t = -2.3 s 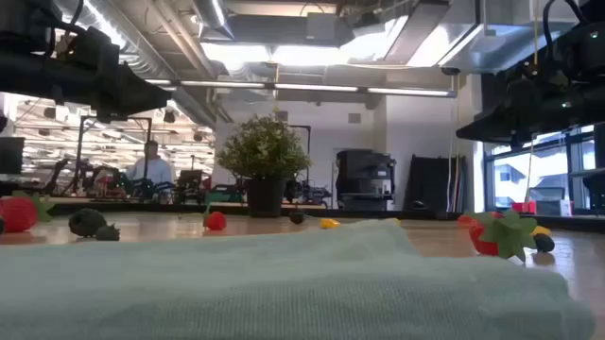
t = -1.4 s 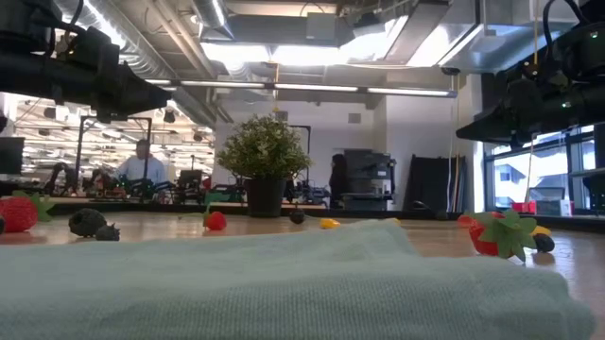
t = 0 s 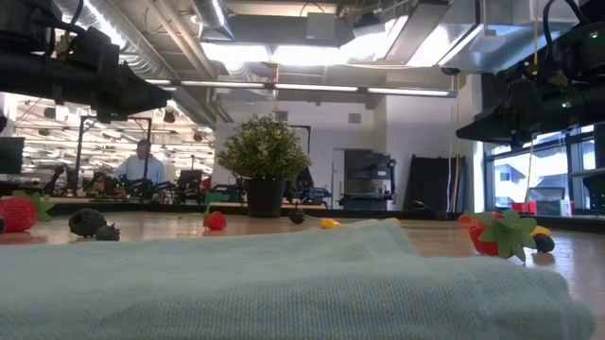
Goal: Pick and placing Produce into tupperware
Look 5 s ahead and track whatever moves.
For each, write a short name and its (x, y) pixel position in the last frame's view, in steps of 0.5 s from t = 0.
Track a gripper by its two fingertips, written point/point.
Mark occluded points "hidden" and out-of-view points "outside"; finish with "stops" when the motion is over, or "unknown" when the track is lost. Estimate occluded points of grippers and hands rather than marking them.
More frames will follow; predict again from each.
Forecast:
small yellow pepper: (537, 232) (537, 232) (537, 232) (537, 232) (537, 232) (537, 232) (537, 232) (537, 232) (556, 180) (575, 127) (590, 85)
robot's right gripper: (455, 135)/(456, 136) (455, 135)/(456, 136) (454, 130)/(456, 135) (454, 120)/(455, 135) (490, 127)/(492, 142) (503, 184)/(507, 193) (506, 219)/(507, 223) (507, 239)/(507, 239) (511, 240)/(511, 240) (502, 152)/(502, 153) outside

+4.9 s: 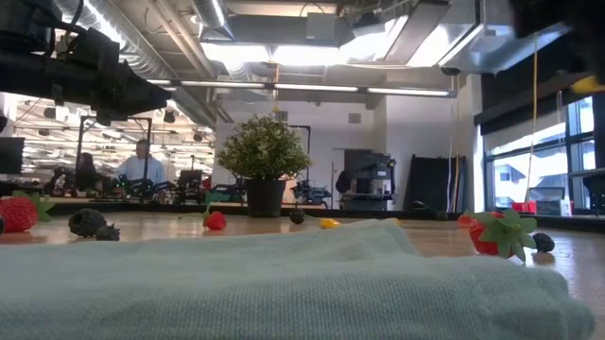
robot's right gripper: outside outside outside outside outside (521, 16)/(504, 43) (510, 62)/(456, 64) (494, 147)/(440, 139) (536, 185)/(472, 175) (544, 214)/(478, 201) (537, 238)/(477, 222)

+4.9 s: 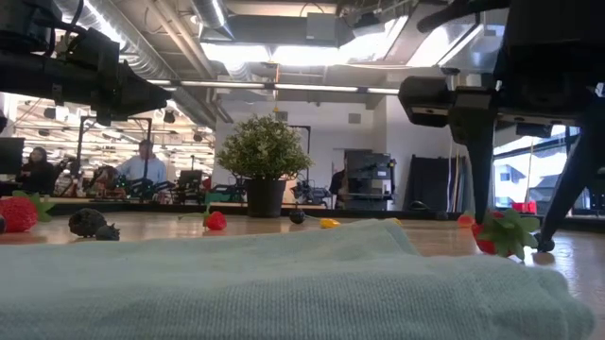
large red strawberry with green leaves: (502, 234) (485, 222) (467, 209) (450, 196) (423, 50) hidden hidden hidden hidden hidden hidden
robot's right gripper: (538, 238)/(477, 223) (522, 234)/(490, 226) (506, 231)/(503, 230) (445, 181)/(444, 181) (405, 22)/(405, 22) outside outside outside outside outside/(467, 27) (435, 54)/(443, 70)

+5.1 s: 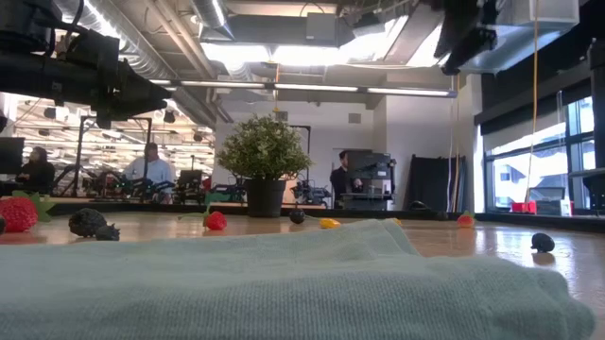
small orange-red strawberry: (466, 221) (466, 221) (466, 221) (466, 221) (466, 221) (467, 221) (463, 204) (449, 138) (463, 35) hidden hidden
robot's right gripper: (435, 64)/(444, 78) (434, 142)/(445, 143) (447, 192)/(456, 192) (464, 219)/(468, 216) (468, 233)/(471, 230) (467, 233)/(469, 231) (469, 232)/(470, 232) (430, 131)/(434, 137) (494, 2)/(495, 18) outside outside

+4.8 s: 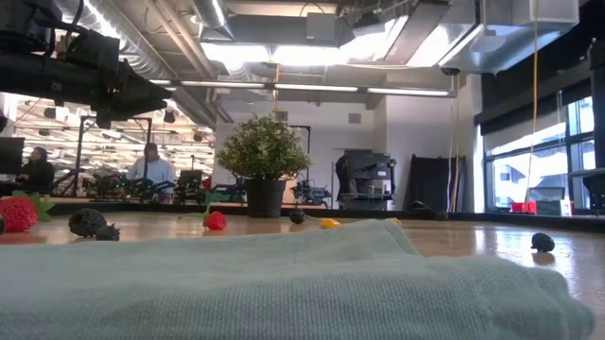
robot's right gripper: outside outside outside (455, 17)/(450, 22) (476, 47)/(470, 61) (488, 121)/(474, 132) (516, 190)/(491, 191) (529, 208)/(496, 202) (555, 203)/(511, 204) (545, 184)/(504, 189) (538, 189)/(496, 193)

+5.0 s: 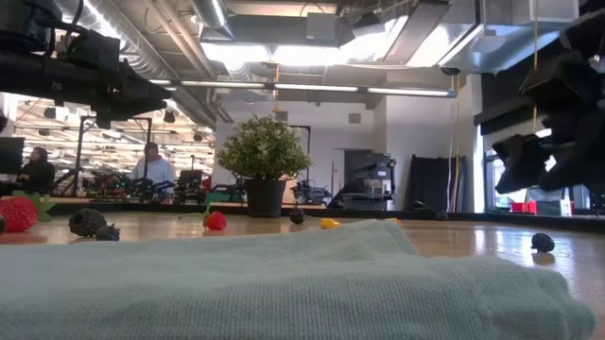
small dark blackberry: (543, 243) (543, 243) (543, 243) (543, 243) (543, 243) (543, 243) (543, 243) (543, 243) (543, 243) (536, 242) (530, 241)
robot's right gripper: (538, 189)/(496, 193) (531, 199)/(486, 201) (563, 219)/(503, 219) (560, 249)/(498, 241) (560, 254)/(498, 245) (560, 255)/(499, 246) (563, 259)/(500, 249) (568, 267)/(505, 255) (569, 268)/(505, 256) (555, 265)/(513, 257) (549, 264)/(519, 258)

